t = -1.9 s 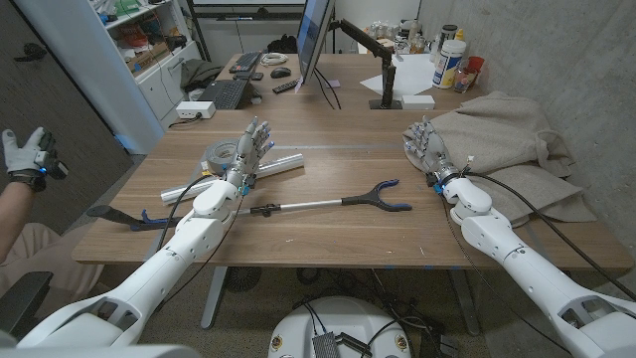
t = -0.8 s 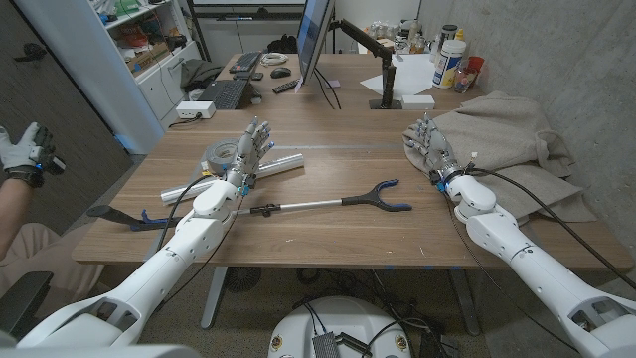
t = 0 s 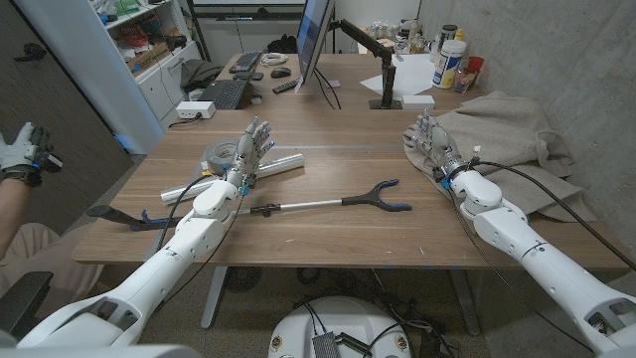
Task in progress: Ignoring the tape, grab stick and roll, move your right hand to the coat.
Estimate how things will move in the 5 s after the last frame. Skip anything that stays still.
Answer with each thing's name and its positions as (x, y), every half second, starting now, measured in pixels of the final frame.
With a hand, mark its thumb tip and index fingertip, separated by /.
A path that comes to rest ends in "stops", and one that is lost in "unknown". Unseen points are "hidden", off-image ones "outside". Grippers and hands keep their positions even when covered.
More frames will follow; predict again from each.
gloved human hand: (0, 133)/(29, 123) (0, 137)/(25, 123) (0, 143)/(20, 123) (0, 147)/(16, 123) (0, 149)/(12, 123) (0, 152)/(7, 125) (0, 155)/(3, 127) (0, 157)/(2, 129) (0, 159)/(3, 132) (0, 162)/(6, 132) (0, 166)/(11, 134)
right robot hand: (425, 110)/(418, 116) (423, 110)/(417, 116) (419, 110)/(416, 114) (416, 109)/(415, 113) (411, 110)/(415, 112) (404, 112)/(413, 111) (397, 114)/(411, 109) (394, 117)/(408, 108) (391, 122)/(405, 109) stops

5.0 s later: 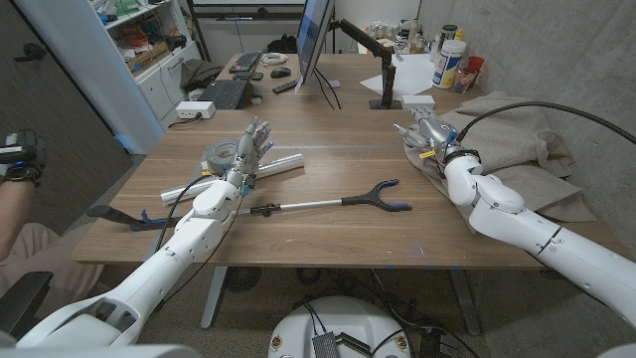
gloved human hand: (0, 166)/(11, 134) (0, 167)/(15, 136) (0, 168)/(18, 137) (3, 168)/(23, 137) (9, 167)/(29, 136) (13, 164)/(34, 133) (20, 163)/(41, 133) (17, 161)/(39, 130) (21, 159)/(41, 129) (27, 157)/(46, 126) (31, 155)/(50, 122)
right robot hand: (395, 125)/(410, 109) (398, 129)/(413, 112) (401, 132)/(416, 113) (405, 133)/(419, 113) (409, 134)/(423, 113) (412, 135)/(425, 112) (417, 134)/(431, 111) (420, 133)/(434, 111) (421, 131)/(434, 109) (422, 129)/(435, 107) (426, 128)/(439, 105)

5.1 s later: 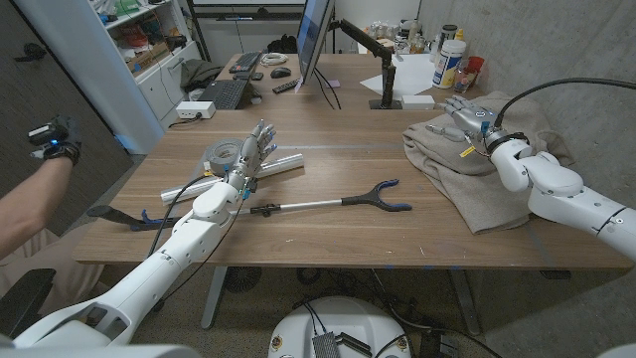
gloved human hand: (32, 154)/(51, 121) (38, 152)/(56, 118) (42, 152)/(61, 118) (45, 151)/(66, 118) (49, 150)/(70, 118) (53, 149)/(75, 117) (57, 148)/(80, 116) (61, 146)/(84, 115) (63, 144)/(89, 115) (66, 142)/(95, 113) (69, 144)/(100, 115)
right robot hand: (426, 127)/(439, 104) (429, 124)/(442, 102) (432, 123)/(446, 101) (433, 124)/(448, 102) (435, 124)/(450, 102) (438, 124)/(453, 102) (441, 123)/(456, 102) (444, 123)/(458, 103) (447, 123)/(461, 103) (451, 121)/(465, 102) (453, 120)/(467, 103)

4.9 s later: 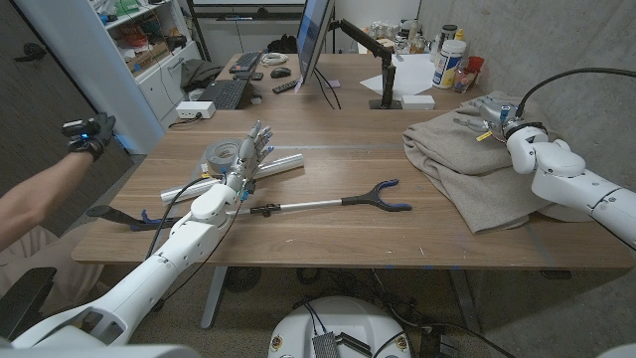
gloved human hand: (69, 144)/(99, 115) (70, 145)/(102, 115) (72, 146)/(104, 116) (73, 147)/(105, 118) (74, 147)/(106, 118) (75, 148)/(108, 119) (75, 148)/(109, 119) (76, 149)/(111, 121) (77, 150)/(113, 122) stops
right robot hand: (453, 119)/(468, 102) (453, 122)/(461, 107) (452, 124)/(456, 110) (452, 125)/(455, 111) (453, 126)/(455, 111) (453, 126)/(456, 111) (453, 129)/(467, 114) (452, 130)/(468, 116) (452, 131)/(469, 117) stops

